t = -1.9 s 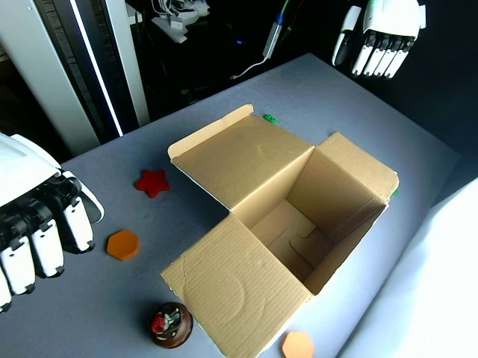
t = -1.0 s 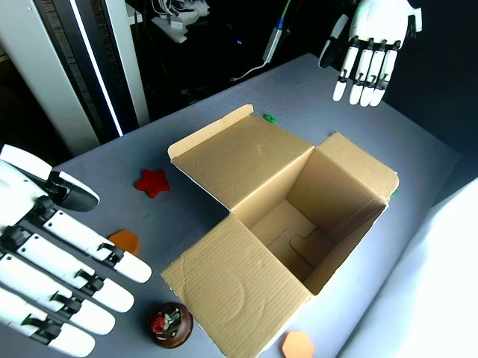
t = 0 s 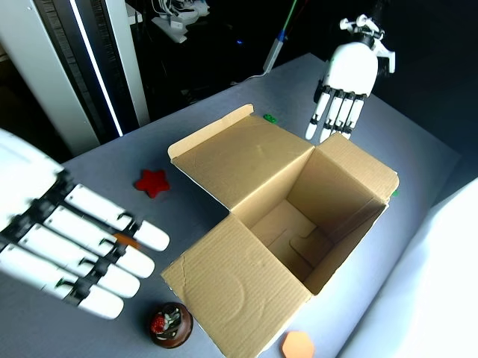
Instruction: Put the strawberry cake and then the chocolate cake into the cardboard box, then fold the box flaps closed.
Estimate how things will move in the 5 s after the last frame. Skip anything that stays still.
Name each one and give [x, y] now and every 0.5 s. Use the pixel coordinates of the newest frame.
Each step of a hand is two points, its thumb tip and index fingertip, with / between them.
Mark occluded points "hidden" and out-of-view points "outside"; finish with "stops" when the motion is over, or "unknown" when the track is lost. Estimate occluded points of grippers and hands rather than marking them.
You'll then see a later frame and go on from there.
white strawberry cake with red drizzle: hidden hidden hidden hidden hidden hidden hidden hidden [357, 127] [377, 116] [394, 109]
left robot hand: [101, 222]/[167, 243] [106, 224]/[168, 239] [106, 225]/[170, 239] [107, 226]/[170, 240] stops
right robot hand: [317, 101]/[308, 138] [319, 121]/[314, 154] [329, 134]/[330, 167] [333, 143]/[336, 175] [334, 149]/[337, 178] [334, 156]/[337, 182] [333, 158]/[335, 178] [333, 146]/[336, 163] [345, 124]/[349, 140] [364, 111]/[366, 132] [379, 104]/[380, 129]

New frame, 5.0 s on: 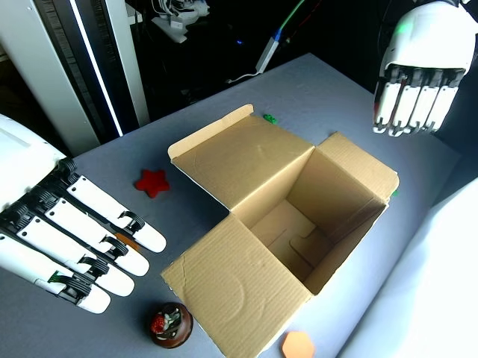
white strawberry cake with red drizzle: [394, 109] [351, 133] [347, 160] [321, 175] [293, 220] [274, 254] [286, 251] stops
chocolate cake: [171, 325] [171, 325] [171, 325] [171, 325] [171, 325] [171, 325] [171, 325] [171, 325] [171, 325] [171, 325] [164, 316]
left robot hand: [109, 227]/[164, 247] [108, 228]/[161, 250] [108, 227]/[162, 249] [108, 228]/[160, 250] [102, 234]/[159, 254] [96, 244]/[155, 274] [98, 268]/[146, 345] [127, 288]/[175, 357] [153, 291]/[201, 356] [167, 296]/[213, 355] [167, 299]/[188, 345]
right robot hand: [379, 104]/[380, 129] [336, 127]/[320, 159] [332, 153]/[312, 188] [306, 166]/[286, 194] [319, 159]/[302, 208] [332, 147]/[325, 210] [347, 119]/[368, 173] [342, 106]/[368, 153] [320, 100]/[340, 144] [311, 99]/[332, 139] [314, 101]/[336, 137]

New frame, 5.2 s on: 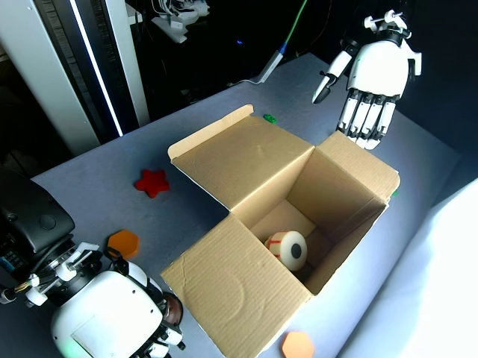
white strawberry cake with red drizzle: [286, 251] [286, 251] [286, 251] [286, 251] hidden hidden hidden [297, 252] [295, 249] stops
chocolate cake: [161, 312] [150, 324] [154, 354] [181, 345] hidden hidden hidden hidden hidden hidden hidden
left robot hand: [167, 301]/[178, 342] [154, 309]/[164, 355] [152, 333]/[149, 357] [193, 296]/[214, 333] [288, 205]/[329, 209] [285, 194]/[345, 202] [282, 182]/[362, 195] [255, 197]/[325, 224] [192, 251]/[211, 308] [149, 288]/[148, 357] [148, 274]/[172, 338]
right robot hand: [314, 102]/[338, 136] [316, 103]/[340, 138] [317, 106]/[344, 139] [316, 110]/[343, 142] [314, 113]/[343, 143] [315, 116]/[344, 146] [316, 120]/[346, 148] [320, 119]/[352, 150] [328, 112]/[366, 149] [320, 109]/[354, 154] [293, 118]/[314, 169]

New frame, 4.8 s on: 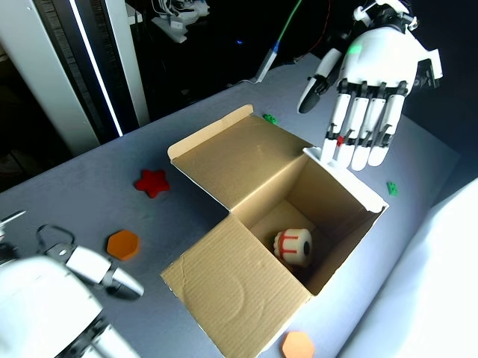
cardboard box with flaps: [274, 228] [274, 228] [276, 221] [279, 214] [281, 209] [281, 209] [281, 209] [280, 207] [288, 200] [300, 216] [305, 227]
left robot hand: [141, 294]/[157, 357] [158, 245]/[196, 307] [182, 214]/[225, 269] [205, 183]/[255, 231] [223, 159]/[277, 201] [215, 165]/[268, 211] [184, 173]/[229, 264] [161, 181]/[200, 297] [154, 185]/[194, 299] [155, 183]/[198, 288] [157, 181]/[202, 281]
right robot hand: [300, 112]/[325, 163] [283, 126]/[299, 177] [300, 122]/[321, 171] [318, 118]/[344, 165] [325, 113]/[352, 158] [293, 105]/[305, 146] [266, 105]/[275, 135] [247, 103]/[256, 125] [248, 90]/[266, 120] [272, 97]/[289, 144] [286, 126]/[301, 184]

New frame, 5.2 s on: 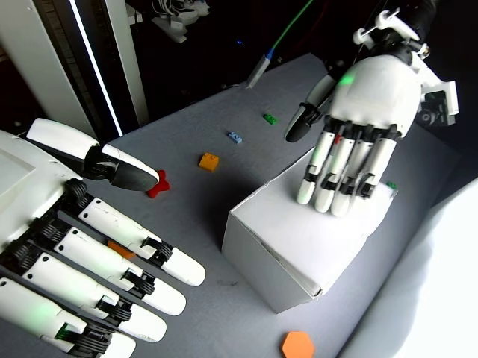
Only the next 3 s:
left robot hand: [157, 181]/[202, 278] [158, 180]/[205, 277] [158, 180]/[205, 276] [157, 178]/[199, 270] [156, 176]/[175, 246] [153, 180]/[143, 222] [152, 179]/[140, 209]
right robot hand: [288, 141]/[302, 202] [281, 143]/[296, 204] [305, 117]/[327, 175] [299, 89]/[317, 138] [274, 72]/[287, 109] [268, 62]/[278, 80] [287, 57]/[294, 70]

